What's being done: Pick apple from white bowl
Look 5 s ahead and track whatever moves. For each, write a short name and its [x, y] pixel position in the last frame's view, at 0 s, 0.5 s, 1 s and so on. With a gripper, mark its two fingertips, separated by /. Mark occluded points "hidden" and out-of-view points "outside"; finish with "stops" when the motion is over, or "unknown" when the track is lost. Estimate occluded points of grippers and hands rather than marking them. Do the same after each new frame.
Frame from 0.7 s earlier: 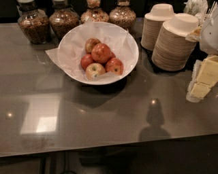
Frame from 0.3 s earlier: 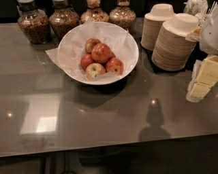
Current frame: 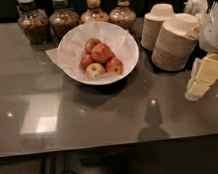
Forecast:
robot gripper: [191, 98]/[185, 36] [178, 89]/[174, 31] [166, 86]/[161, 30] [152, 84]/[146, 31] [133, 82]/[129, 32] [120, 73]/[118, 27] [112, 70]/[112, 26] [106, 67]/[107, 28] [103, 67]/[104, 31] [101, 68]/[103, 34] [99, 68]/[102, 37]

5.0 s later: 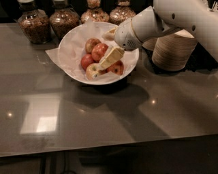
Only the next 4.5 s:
red apple: [101, 53] [101, 53] [101, 53] [101, 53] [101, 53] [101, 53] [100, 53] [99, 50] [97, 43] [98, 43]
robot gripper: [99, 68]/[102, 37] [98, 67]/[101, 39] [97, 67]/[101, 41] [97, 66]/[100, 43] [97, 64]/[100, 44] [97, 62]/[99, 45] [97, 62]/[99, 44] [96, 60]/[98, 42] [95, 54]/[96, 34] [97, 55]/[97, 33]

